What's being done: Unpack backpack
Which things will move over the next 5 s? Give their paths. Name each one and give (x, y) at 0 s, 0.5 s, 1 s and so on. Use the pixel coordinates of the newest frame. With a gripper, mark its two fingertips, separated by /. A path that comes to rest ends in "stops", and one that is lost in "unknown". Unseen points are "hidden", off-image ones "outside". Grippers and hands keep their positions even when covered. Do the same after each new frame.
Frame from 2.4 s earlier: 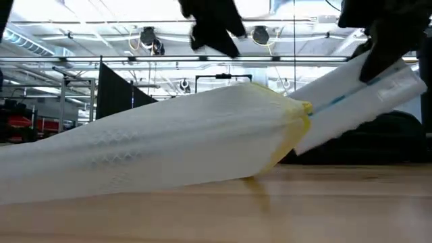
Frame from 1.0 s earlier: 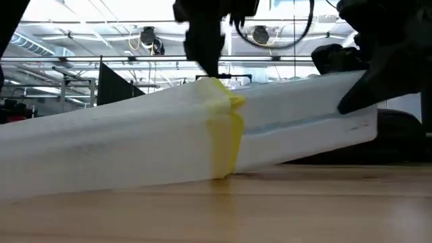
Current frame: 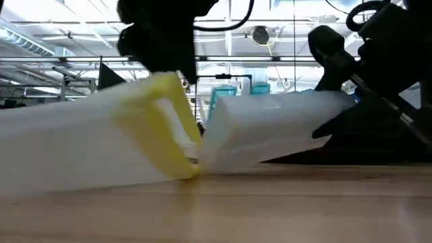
white mesh pouch with yellow zipper: (88, 138) (78, 138) (67, 138) (57, 138) (52, 126) (47, 117) (47, 123) (45, 122) (35, 117) (26, 118) (20, 115)
weekly pill organizer with blue lids: (273, 130) (237, 130) (201, 131) (165, 132) (126, 130) (100, 131) (121, 143) (113, 142) (73, 140) (51, 141) (41, 142)
pink USB wall charger: hidden hidden hidden (197, 167) (198, 167) (204, 168) (227, 172) stops
left gripper: (186, 84)/(195, 84) (179, 83)/(194, 79) (173, 82)/(192, 75) (166, 82)/(190, 71) (166, 83)/(190, 74) (165, 84)/(189, 75) (159, 80)/(179, 72) (147, 78)/(168, 68) (152, 75)/(174, 64) (154, 71)/(175, 61) (161, 65)/(182, 55)
right gripper: (313, 136)/(312, 101) (278, 139)/(279, 105) (243, 141)/(247, 108) (209, 144)/(215, 111) (188, 147)/(189, 108) (168, 140)/(167, 101) (177, 114)/(182, 100) (252, 155)/(247, 146) (157, 138)/(165, 132) (128, 119)/(135, 119) (142, 119)/(147, 119)

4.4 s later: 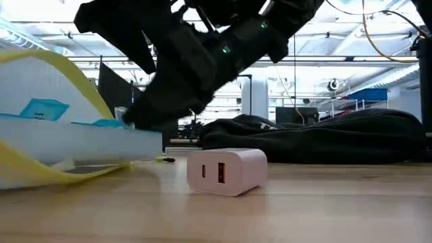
white mesh pouch with yellow zipper: (27, 119) (20, 115) (20, 116) (18, 120) (17, 123) (17, 123) (17, 123) (18, 124) (20, 127) (18, 126) (22, 129)
weekly pill organizer with blue lids: (54, 140) (41, 142) (41, 142) (39, 142) (37, 143) (37, 143) (37, 143) (37, 143) (35, 142) (35, 143) (43, 143)
left gripper: (152, 73)/(173, 63) (162, 64)/(182, 54) (157, 70)/(179, 61) (156, 49)/(178, 38) (155, 32)/(177, 20) outside outside outside outside outside outside
right gripper: (126, 122)/(132, 122) (138, 108)/(144, 110) (156, 161)/(159, 154) (141, 124)/(145, 120) (129, 98)/(134, 96) (131, 113)/(136, 112) (119, 108)/(121, 102) (105, 106)/(110, 91) (71, 107)/(81, 80) (53, 118)/(61, 82) (77, 116)/(81, 89)

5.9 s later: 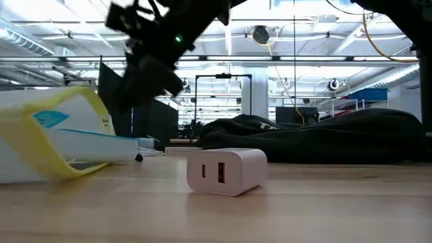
white mesh pouch with yellow zipper: (30, 134) (31, 133) (35, 131) (37, 130) (37, 130) (37, 130) (37, 130) (37, 130) (37, 130) (37, 130) (34, 123)
weekly pill organizer with blue lids: (57, 142) (56, 141) (47, 136) stops
pink USB wall charger: (227, 172) (227, 172) (227, 172) (227, 172) (227, 172) (219, 172) (174, 177) (153, 179) (157, 178) (185, 167) (130, 124)
right gripper: (119, 113)/(116, 100) (156, 144)/(156, 138) (132, 117)/(134, 110) (220, 75)/(200, 86) (289, 59)/(223, 73) (273, 142)/(211, 134) (218, 176)/(180, 162) (166, 138)/(150, 129) (148, 195)/(133, 162) (167, 202)/(146, 178) (97, 134)/(98, 128)

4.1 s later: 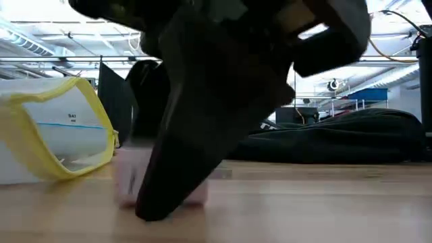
white mesh pouch with yellow zipper: (37, 130) (37, 130) (33, 120) (27, 113) (32, 119) (32, 124) (32, 124) (32, 125) (33, 129) (35, 137) (37, 145)
pink USB wall charger: (161, 177) (192, 164) (107, 111) (32, 123) (12, 154) stops
left gripper: outside outside outside outside outside outside (20, 68)/(35, 66) outside outside outside (32, 125)/(46, 111)
right gripper: (149, 219)/(132, 177) (172, 197)/(149, 178) (70, 114)/(80, 111) (10, 111)/(37, 108) (73, 57)/(90, 86) (186, 115)/(189, 108) (145, 135)/(150, 132) (55, 15)/(90, 66) (44, 33)/(54, 33) (121, 64)/(124, 60) (198, 96)/(193, 88)

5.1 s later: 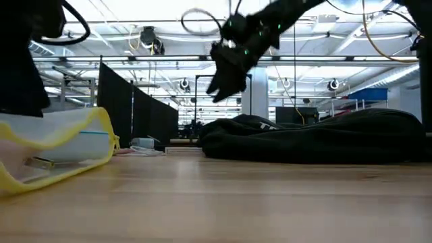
left gripper: (32, 125)/(46, 111) (34, 125)/(50, 111) (37, 124)/(54, 110) (38, 124)/(57, 110) (39, 125)/(58, 112) (40, 125)/(58, 113) outside outside outside (43, 118)/(55, 105) (106, 80)/(120, 65)
right gripper: (213, 102)/(207, 93) (216, 106)/(210, 99) (220, 110)/(213, 104) (216, 119)/(210, 114) (202, 136)/(197, 132) (194, 146)/(189, 143) outside outside outside (183, 136)/(176, 134) (193, 99)/(186, 96)

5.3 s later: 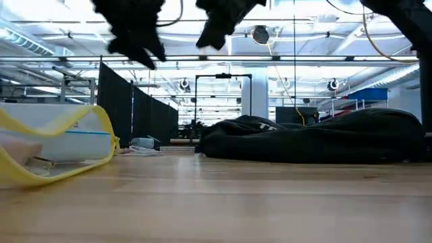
small flat clear plastic case: (178, 151) (178, 151) (178, 151) (173, 151) (170, 151) (169, 151) (168, 151) (167, 151) (181, 125) (212, 88) (234, 64)
left gripper: (154, 69)/(165, 61) (178, 103)/(188, 100) (177, 143)/(182, 144) (175, 145)/(180, 146) (170, 146)/(176, 147) (171, 147)/(173, 150) (173, 149)/(173, 155) (173, 150)/(173, 156) (188, 124)/(190, 131) (213, 80)/(224, 84) (230, 60)/(249, 55)
right gripper: (219, 49)/(198, 47) (236, 53)/(218, 53) (252, 61)/(234, 61) (252, 61)/(233, 61) (252, 64)/(234, 64) (255, 83)/(240, 86) (255, 91)/(242, 97) (255, 91)/(241, 97) (267, 73)/(251, 77) (288, 78)/(271, 63) (293, 88)/(277, 68)

